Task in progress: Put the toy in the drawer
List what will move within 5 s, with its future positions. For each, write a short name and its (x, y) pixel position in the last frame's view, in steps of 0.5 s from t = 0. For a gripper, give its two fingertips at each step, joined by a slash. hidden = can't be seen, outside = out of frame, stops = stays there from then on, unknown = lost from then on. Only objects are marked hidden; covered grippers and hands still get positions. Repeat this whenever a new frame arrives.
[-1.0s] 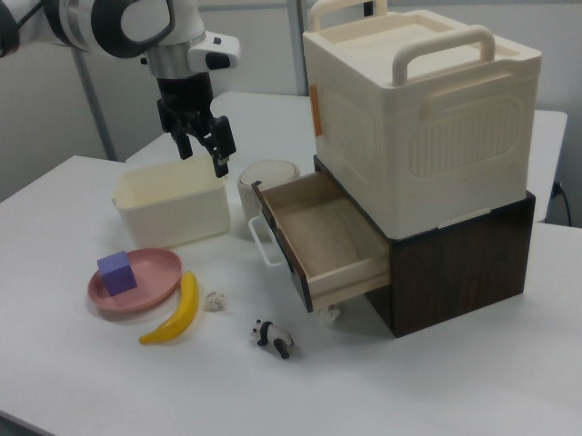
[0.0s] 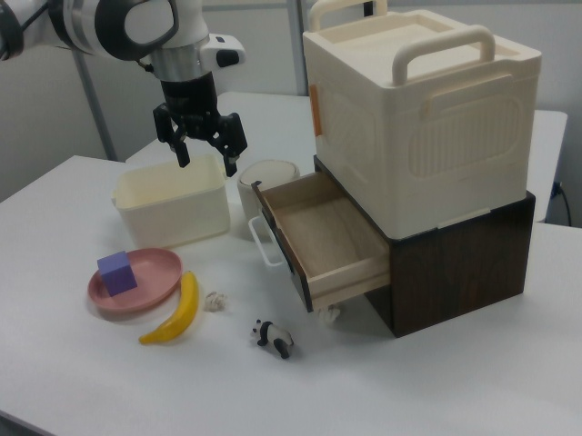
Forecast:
panda toy: (273, 338) (273, 338) (273, 338) (273, 338) (273, 338) (273, 338) (273, 338) (273, 338) (272, 335) (271, 330) (270, 326)
gripper: (231, 174)/(187, 165) (231, 174)/(188, 166) (232, 186)/(189, 174) (212, 184)/(185, 159) (220, 191)/(223, 159) (230, 260)/(231, 234) (236, 305)/(236, 280) (258, 321)/(259, 291) (259, 340)/(261, 310) (267, 346)/(267, 326) (264, 339)/(264, 327)

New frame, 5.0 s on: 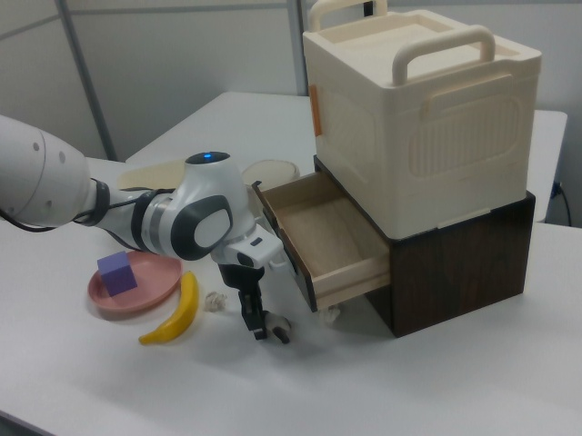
panda toy: (270, 326) (236, 297) (221, 239) (254, 228) (286, 216) (311, 211) (312, 224) (313, 233) stops
gripper: (264, 339)/(263, 326) (231, 311)/(229, 300) (211, 248)/(208, 236) (216, 170)/(215, 156) (275, 185)/(276, 169) (309, 222)/(309, 206) (320, 237)/(321, 199) (297, 204)/(297, 168) (247, 174)/(237, 143) (228, 160)/(197, 139) (218, 171)/(184, 159)

